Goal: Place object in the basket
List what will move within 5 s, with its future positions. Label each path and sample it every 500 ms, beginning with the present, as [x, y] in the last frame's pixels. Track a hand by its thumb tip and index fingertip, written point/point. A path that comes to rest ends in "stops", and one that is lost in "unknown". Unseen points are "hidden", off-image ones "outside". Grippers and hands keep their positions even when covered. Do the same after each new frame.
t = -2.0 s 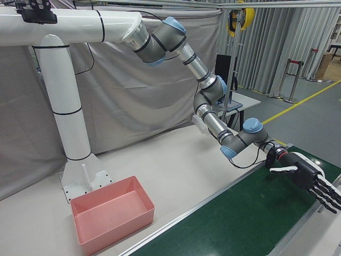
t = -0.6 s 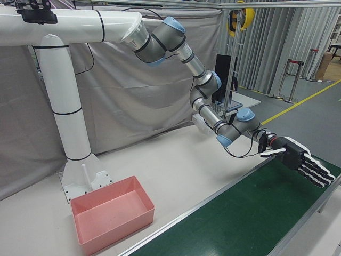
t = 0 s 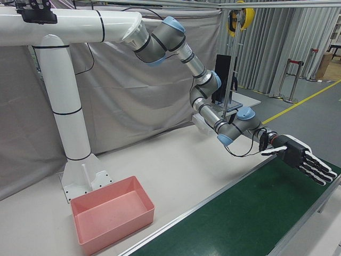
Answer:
five-fingered robot hand: [262, 154]/[336, 175] [263, 151]/[337, 171] [265, 149]/[337, 167] [266, 147]/[337, 164] [266, 146]/[337, 161] [265, 144]/[336, 159] [265, 144]/[337, 159] [264, 146]/[335, 162] [262, 148]/[332, 165] [260, 150]/[330, 169] [257, 153]/[326, 174]

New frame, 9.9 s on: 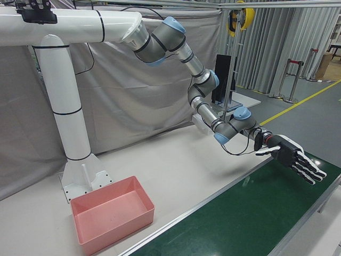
drink bottle with yellow cap: hidden hidden hidden hidden hidden hidden [160, 254] [168, 252] [175, 250] [183, 248] [189, 245]
five-fingered robot hand: [256, 154]/[326, 175] [255, 152]/[325, 176] [255, 151]/[325, 176] [255, 151]/[326, 177] [253, 151]/[327, 177] [248, 149]/[327, 177] [240, 149]/[325, 182] [226, 162]/[308, 209] [216, 173]/[294, 229] [209, 183]/[282, 245] [201, 191]/[270, 250]

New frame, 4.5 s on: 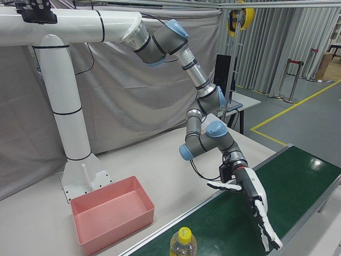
drink bottle with yellow cap: [183, 247] [190, 245] [196, 242] [202, 240] [207, 239] [212, 238] [208, 232] [181, 224] [123, 214] [73, 205] [71, 205]
five-fingered robot hand: [208, 184]/[281, 246] [201, 191]/[268, 250] [194, 199]/[255, 253] [188, 206]/[243, 255] [185, 212]/[231, 255] [183, 218]/[220, 255] [186, 224]/[206, 247] [165, 220]/[171, 237] [111, 203]/[108, 228] [65, 189]/[54, 220] [63, 190]/[52, 219]

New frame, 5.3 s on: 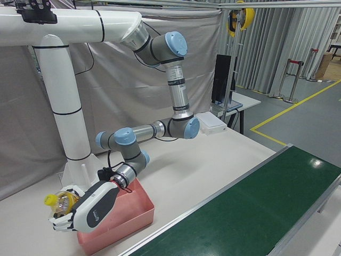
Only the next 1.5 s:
drink bottle with yellow cap: [70, 205] [75, 209] [80, 213] [85, 216]
five-fingered robot hand: [61, 190]/[50, 219] [71, 183]/[56, 219] [80, 175]/[62, 219] [89, 168]/[69, 219]

